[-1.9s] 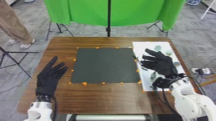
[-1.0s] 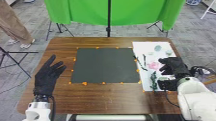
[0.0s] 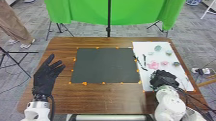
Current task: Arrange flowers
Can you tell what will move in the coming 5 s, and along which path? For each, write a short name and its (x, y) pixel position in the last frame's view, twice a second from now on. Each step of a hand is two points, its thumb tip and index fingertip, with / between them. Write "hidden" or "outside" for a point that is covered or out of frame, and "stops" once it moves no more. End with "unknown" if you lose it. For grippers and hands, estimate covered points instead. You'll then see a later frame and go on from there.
leafy green sprig: (154, 81) (154, 80) (146, 76) (113, 66) (89, 67) (87, 72) (87, 74) stops
left hand: (53, 54)/(61, 62) (52, 54)/(61, 61) (51, 54)/(59, 61) (48, 52)/(57, 59) (53, 38)/(62, 47) (56, 34)/(65, 43) (56, 32)/(65, 41) (52, 34)/(61, 43) (44, 45)/(54, 53) (44, 47)/(54, 55) (43, 48)/(53, 56)
right hand: (151, 82)/(154, 74) (152, 80)/(156, 73) (145, 75)/(148, 68) (112, 66)/(114, 59) (88, 66)/(89, 59) (85, 70)/(86, 65) (84, 70)/(85, 64) (81, 70)/(84, 62) (98, 62)/(105, 52) (160, 57)/(169, 51) (177, 79)/(187, 72)

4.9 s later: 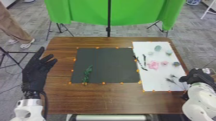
branched stem with buds: (178, 82) (164, 75) (151, 67) (126, 65) (101, 70) (101, 74) (100, 73) (101, 74) (102, 74) stops
left hand: (43, 47)/(53, 55) (42, 48)/(52, 56) (40, 49)/(50, 57) (40, 49)/(50, 57) (43, 48)/(52, 56) (46, 46)/(56, 54) (50, 46)/(59, 54) (51, 46)/(60, 54) (47, 49)/(56, 57) (45, 51)/(54, 59) (44, 52)/(54, 59)
right hand: (180, 80)/(190, 73) (167, 74)/(174, 68) (154, 69)/(159, 63) (128, 66)/(131, 60) (101, 69)/(102, 63) (101, 73)/(101, 67) (100, 72)/(100, 67) (99, 73)/(99, 67) (102, 61)/(108, 52) (128, 57)/(136, 48) (140, 61)/(147, 53)

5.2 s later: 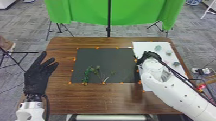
right hand: (137, 63)/(143, 56) (136, 61)/(139, 56) (136, 60)/(138, 55) (138, 55)/(140, 47) (133, 56)/(139, 48) (133, 58)/(137, 51) (133, 60)/(135, 54) (135, 62)/(138, 55) (135, 55)/(140, 47) (134, 67)/(142, 60) (134, 65)/(138, 59)

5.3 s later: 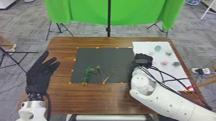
dark forked sprig: hidden hidden (146, 61) (146, 61) (145, 60) (146, 54) (137, 53) (125, 67) (119, 73) (117, 74) (117, 75)
right hand: (134, 64)/(136, 58) (140, 61)/(143, 53) (142, 51)/(149, 42) (142, 57)/(148, 49) (142, 62)/(147, 55) (143, 60)/(147, 54) (136, 61)/(140, 53) (126, 72)/(127, 65) (118, 78)/(119, 70) (124, 71)/(128, 62) (132, 62)/(140, 53)

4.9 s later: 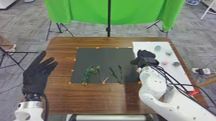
large pink flower: hidden hidden (144, 60) (120, 58) (80, 68) (77, 71) (81, 75) stops
left hand: (44, 51)/(53, 59) (45, 50)/(54, 58) (45, 50)/(54, 57) (41, 48)/(51, 56) (35, 38)/(46, 46) (34, 31)/(45, 40) (33, 36)/(44, 45) (30, 47)/(41, 55) (32, 48)/(43, 56) stops
right hand: (131, 63)/(138, 53) (140, 61)/(145, 54) (140, 60)/(144, 53) (120, 61)/(122, 53) (79, 69)/(79, 62) (75, 70)/(73, 61) (84, 65)/(85, 55) (125, 49)/(132, 40) (155, 57)/(163, 49) (160, 62)/(165, 55) (159, 58)/(163, 52)

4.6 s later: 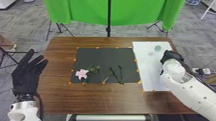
left hand: (32, 50)/(43, 57) (31, 49)/(42, 57) (33, 44)/(44, 52) (36, 38)/(46, 46) (37, 39)/(48, 47) (38, 49)/(48, 56) (39, 53)/(49, 60) (40, 58)/(49, 65) (41, 61)/(50, 68) (42, 62)/(51, 69) (42, 62)/(51, 69)
right hand: (161, 62)/(165, 55) (158, 57)/(162, 51) (129, 60)/(132, 53) (100, 62)/(101, 54) (83, 61)/(83, 53) (88, 59)/(92, 48) (119, 60)/(124, 51) (149, 61)/(157, 54) (174, 62)/(182, 57) (173, 62)/(180, 56) (160, 59)/(165, 53)

